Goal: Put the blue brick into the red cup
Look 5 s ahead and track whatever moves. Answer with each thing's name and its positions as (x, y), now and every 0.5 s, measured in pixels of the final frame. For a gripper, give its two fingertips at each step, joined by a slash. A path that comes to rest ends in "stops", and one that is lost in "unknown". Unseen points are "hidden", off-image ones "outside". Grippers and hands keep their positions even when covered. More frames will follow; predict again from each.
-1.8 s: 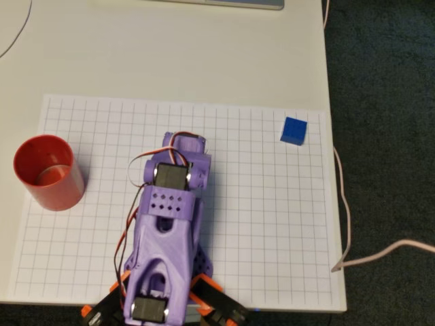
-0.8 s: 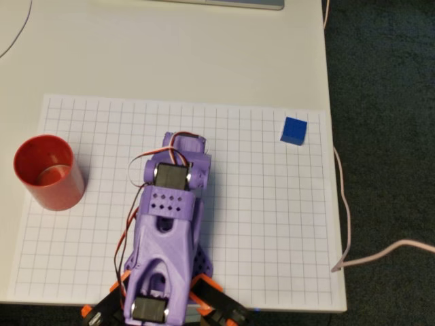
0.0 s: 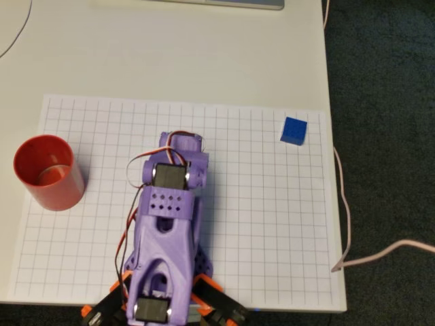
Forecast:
gripper: (186, 153)/(186, 153) (257, 132)/(257, 132) (346, 128)/(346, 128) (370, 122)/(370, 122) (319, 110)/(319, 110) (312, 117)/(312, 117) (286, 118)/(286, 118) (291, 124)/(291, 124) (286, 132)/(300, 92) (283, 138)/(298, 92) (286, 147)/(297, 108)

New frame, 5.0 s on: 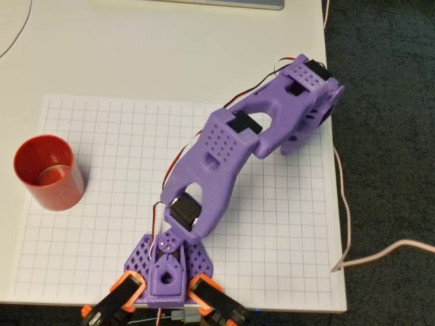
blue brick: hidden hidden (330, 119) hidden hidden hidden hidden hidden (52, 179) stops
gripper: (286, 147)/(297, 108) (289, 143)/(293, 129) (321, 72)/(330, 56) (168, 14)/outside (28, 93)/(12, 74) (46, 160)/(31, 142) (29, 177)/(14, 160) (38, 170)/(8, 121) (38, 167)/outside (36, 164)/(36, 164) (118, 71)/(118, 71)

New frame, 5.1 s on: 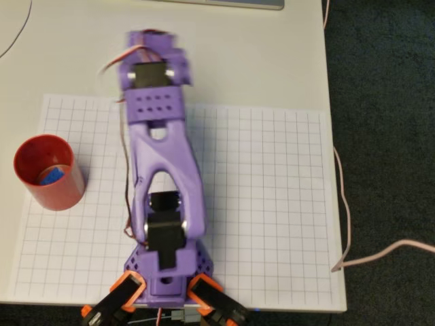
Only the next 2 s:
gripper: (156, 54)/(156, 54) (179, 73)/(179, 73) (170, 112)/(170, 112) (170, 147)/(170, 147) (170, 146)/(170, 146)

